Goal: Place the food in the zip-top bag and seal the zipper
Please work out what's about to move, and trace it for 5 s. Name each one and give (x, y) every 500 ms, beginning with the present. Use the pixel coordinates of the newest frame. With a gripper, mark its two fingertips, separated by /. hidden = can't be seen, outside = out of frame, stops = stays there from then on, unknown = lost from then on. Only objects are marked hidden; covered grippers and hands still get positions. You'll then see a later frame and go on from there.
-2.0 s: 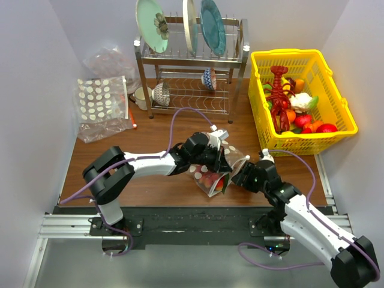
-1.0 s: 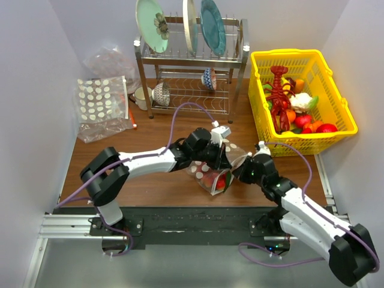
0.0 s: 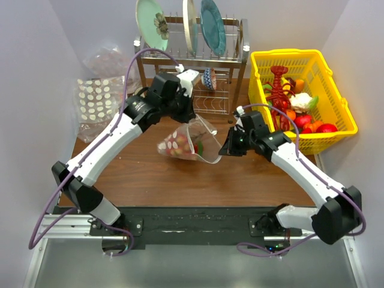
polka-dot zip-top bag: (191, 142) (195, 143) (199, 145) (199, 144) (199, 145) stops
bunch of small red fruit with leaf: (184, 147) (188, 154) (191, 160) stops
red chili pepper: (307, 131) (307, 131) (307, 131) hidden (307, 131) (307, 131) hidden hidden (307, 128) (277, 99) (230, 108)
robot's left gripper: (194, 115)/(194, 115) (191, 129)/(191, 129) (193, 122)/(193, 122) (194, 125)/(194, 125) (192, 124)/(192, 124) (190, 128)/(190, 128) stops
robot's right gripper: (221, 153)/(221, 153) (222, 136)/(222, 136) (221, 141)/(221, 141) (228, 122)/(237, 122) (281, 97)/(292, 101) (295, 112)/(307, 120) (296, 127)/(305, 135) (298, 136)/(302, 141) (305, 125)/(309, 129) (286, 88)/(290, 92) (220, 108)/(223, 110)

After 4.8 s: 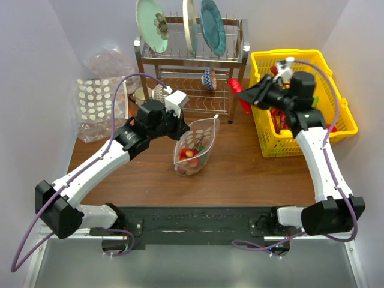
red chili pepper: (240, 96) (213, 128) (209, 136) (202, 141) (199, 143) stops
yellow lemon: (286, 134) hidden hidden hidden hidden hidden (286, 134) (286, 134) hidden (292, 125) (264, 124)
robot's right gripper: (239, 94)/(242, 96) (208, 127)/(211, 129) (208, 140)/(211, 142) (208, 119)/(218, 131) (212, 108)/(224, 117) (261, 98)/(286, 103) (287, 109)/(310, 117) (277, 124)/(298, 131) (282, 133)/(296, 139) (289, 117)/(303, 125) (277, 93)/(292, 100)

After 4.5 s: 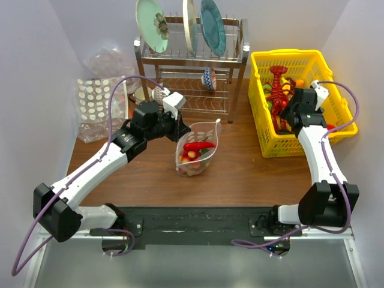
yellow lemon: (292, 125) (261, 124) (231, 124) (204, 129) (192, 161) stops
robot's right gripper: (289, 116)/(304, 124) (275, 91)/(289, 97) (224, 104)/(233, 102) (200, 125)/(208, 120) (197, 122)/(210, 117) (232, 99)/(256, 98) (282, 94)/(305, 104) (293, 98)/(310, 112) (300, 95)/(317, 107) (296, 101)/(314, 112) (297, 101)/(309, 116)

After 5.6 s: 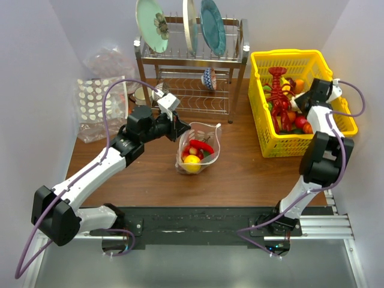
toy cauliflower: (303, 103) (306, 97) (303, 105) (301, 106) (299, 104) (299, 104) (299, 104) (299, 101) (301, 92) (312, 75) (274, 82)
red toy lobster: (279, 100) (279, 101) (280, 104) (280, 105) (281, 106) (281, 107) (281, 107) (282, 107) (281, 104) (284, 107) (284, 107)
robot's right gripper: (300, 101)/(305, 107) (307, 85)/(311, 90) (304, 78)/(318, 93) (304, 90)/(314, 108) (306, 87)/(314, 104) (305, 96)/(314, 114) (308, 91)/(318, 108) (304, 96)/(309, 105) (307, 92)/(308, 95) (322, 72)/(325, 76) (282, 77)/(286, 81)

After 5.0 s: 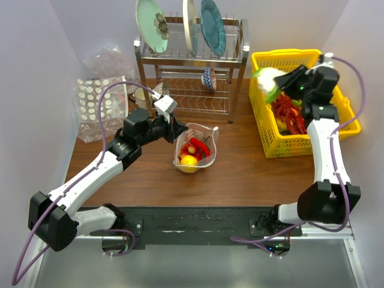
toy cauliflower: (270, 83) (231, 118) (210, 138) (199, 146) (199, 145) (199, 143) (196, 148) (197, 149) (198, 150) stops
robot's right gripper: (277, 79)/(281, 82) (235, 112)/(238, 113) (216, 134)/(218, 133) (201, 141)/(204, 139) (201, 139)/(205, 138) (199, 134)/(205, 134) (193, 127)/(209, 127) (217, 113)/(241, 111) (269, 85)/(293, 93) (297, 95)/(316, 106) (307, 105)/(324, 116)

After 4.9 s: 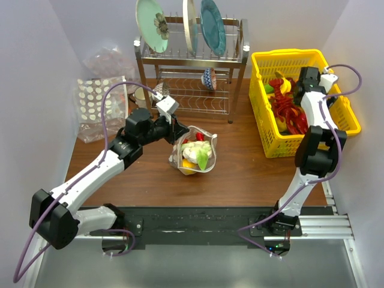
small orange pumpkin: hidden hidden hidden (299, 104) (270, 98) (235, 104) (204, 139) (196, 140) (194, 142) (196, 142) (195, 138)
robot's right gripper: (307, 105)/(324, 115) (309, 114)/(322, 125) (310, 113)/(321, 123) (301, 93)/(311, 104) (278, 84)/(286, 94) (230, 98)/(238, 102) (196, 138)/(205, 138) (187, 139)/(197, 137) (186, 135)/(201, 132) (205, 135)/(219, 132) (213, 151)/(221, 150)

